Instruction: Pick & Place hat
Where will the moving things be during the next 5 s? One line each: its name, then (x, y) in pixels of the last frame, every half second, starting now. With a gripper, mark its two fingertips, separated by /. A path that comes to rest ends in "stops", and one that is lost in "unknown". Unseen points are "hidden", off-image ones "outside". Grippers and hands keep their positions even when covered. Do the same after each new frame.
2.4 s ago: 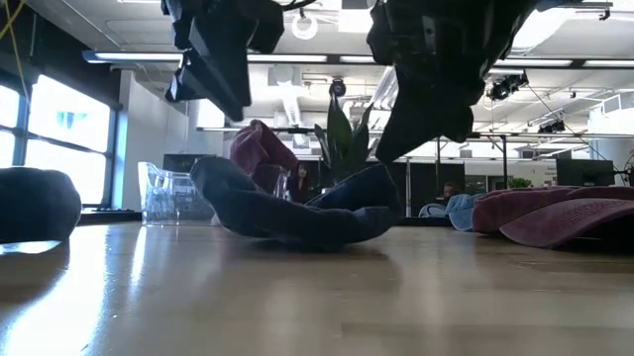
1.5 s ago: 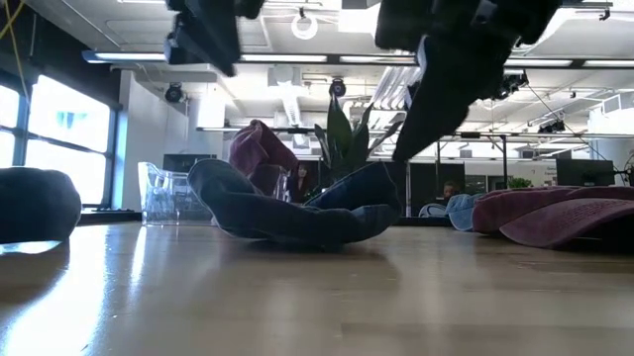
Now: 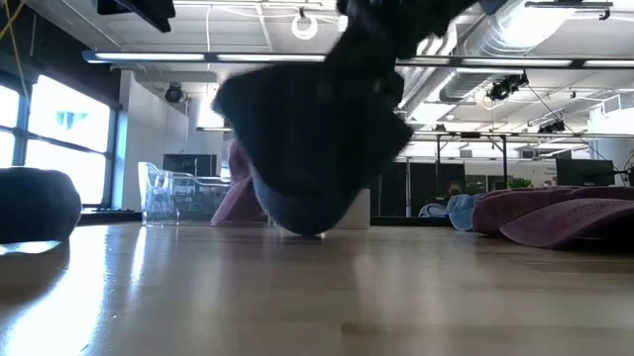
navy blue cap: (310, 141) (407, 53) (466, 0) hidden hidden hidden hidden hidden hidden (630, 38) hidden
robot's left gripper: (171, 30)/(175, 18) (190, 23)/(194, 11) (207, 17)/(212, 5) (215, 22)/(220, 10) (227, 21)/(233, 8) outside outside outside outside outside outside
robot's right gripper: (312, 77)/(313, 78) outside outside outside outside outside outside outside outside outside outside

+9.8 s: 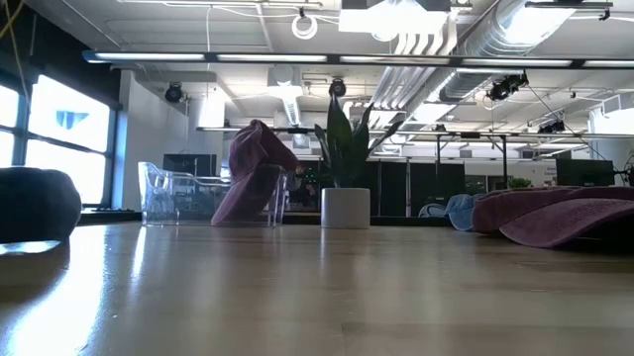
maroon cap: (563, 215) (563, 215) (563, 215) (555, 205) (415, 188) (349, 188) (334, 199) (319, 211) (307, 194) (294, 183) (289, 185)
robot's left gripper: outside outside outside outside outside outside outside (161, 99)/(161, 99) (209, 166)/(219, 159) (211, 213)/(226, 205) (211, 196)/(226, 185)
robot's right gripper: outside (550, 109)/(550, 118) (529, 194)/(514, 190) (501, 168)/(500, 168) (408, 50)/(408, 50) (312, 128)/(312, 152) (340, 96)/(345, 125) (355, 184)/(354, 189) (336, 112)/(335, 113) (322, 109)/(321, 110) (323, 112)/(323, 113)

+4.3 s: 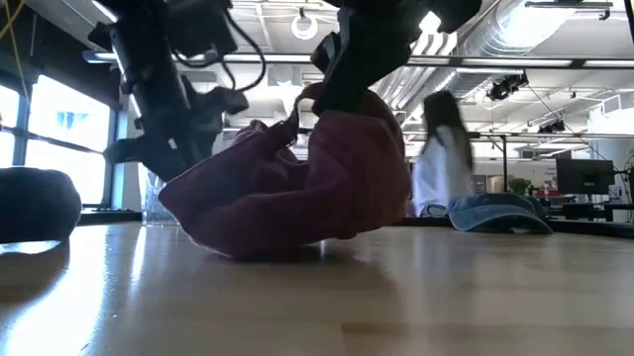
maroon cap: (296, 182) (291, 184) (285, 186) (298, 181) (315, 171) (307, 199) (303, 206) (300, 211) (294, 211) (289, 211) (290, 213)
robot's left gripper: (197, 200)/(213, 193) (214, 227)/(229, 217) (158, 208)/(187, 192) (225, 219)/(242, 205) (279, 167)/(280, 166) (262, 180)/(262, 180) (257, 185)/(257, 185) (270, 168)/(270, 167) (273, 173)/(273, 172) (257, 161)/(263, 156) (248, 110)/(260, 87)
robot's right gripper: (319, 110)/(318, 111) (324, 112)/(323, 113) (320, 111)/(319, 113) (318, 111)/(317, 113) (314, 144)/(314, 145) (360, 159)/(363, 169) (341, 72)/(342, 109) (356, 160)/(356, 161) (319, 157)/(334, 176) (335, 112)/(344, 134) (392, 130)/(412, 157)

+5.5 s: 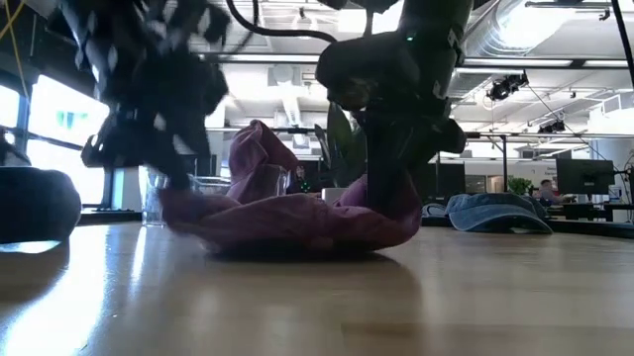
maroon cap: (295, 218) (311, 220) (307, 210) (311, 203) (319, 207) (340, 200) (378, 210) (408, 213) (406, 214) (379, 185) (328, 136)
robot's left gripper: (191, 185)/(209, 161) (180, 177)/(192, 167) (279, 179)/(279, 179) (232, 207)/(232, 207) (287, 161)/(287, 161) (306, 247)/(306, 247) (257, 147)/(257, 147) (221, 148)/(221, 148) (167, 154)/(167, 154) (108, 124)/(108, 124) (122, 105)/(122, 105)
robot's right gripper: (375, 205)/(380, 206) (415, 201)/(416, 202) (403, 182)/(405, 183) (404, 166)/(406, 167) (398, 185)/(399, 186) (392, 122)/(393, 123) (469, 182)/(471, 184) (506, 106)/(503, 142) (451, 188)/(414, 196) (408, 247)/(404, 245) outside

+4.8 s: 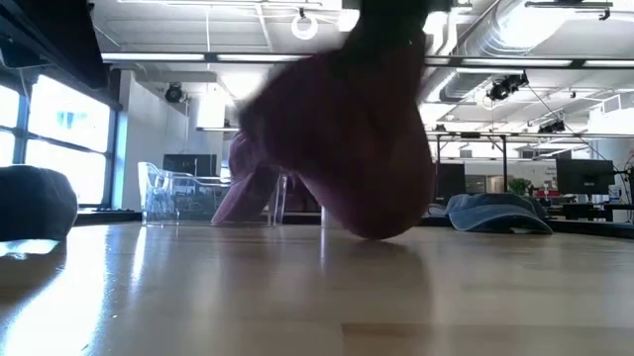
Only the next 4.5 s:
maroon cap: (344, 136) (304, 136) (264, 136) (233, 141) (237, 164) (236, 168) (236, 168) (236, 168) (239, 171) (242, 173)
robot's left gripper: (108, 86)/(108, 86) (137, 110)/(137, 110) (137, 5)/(137, 4) outside outside (147, 13)/(147, 13) (156, 64)/(156, 64) (155, 104)/(155, 104) (218, 138)/(218, 138) (251, 164)/(251, 164)
robot's right gripper: (328, 64)/(329, 67) outside (246, 7)/(246, 7) (236, 92)/(236, 92) (251, 113)/(254, 114) (234, 70)/(249, 86) (272, 51)/(283, 70) (232, 51)/(241, 69) (340, 60)/(346, 70) (376, 41)/(382, 54)

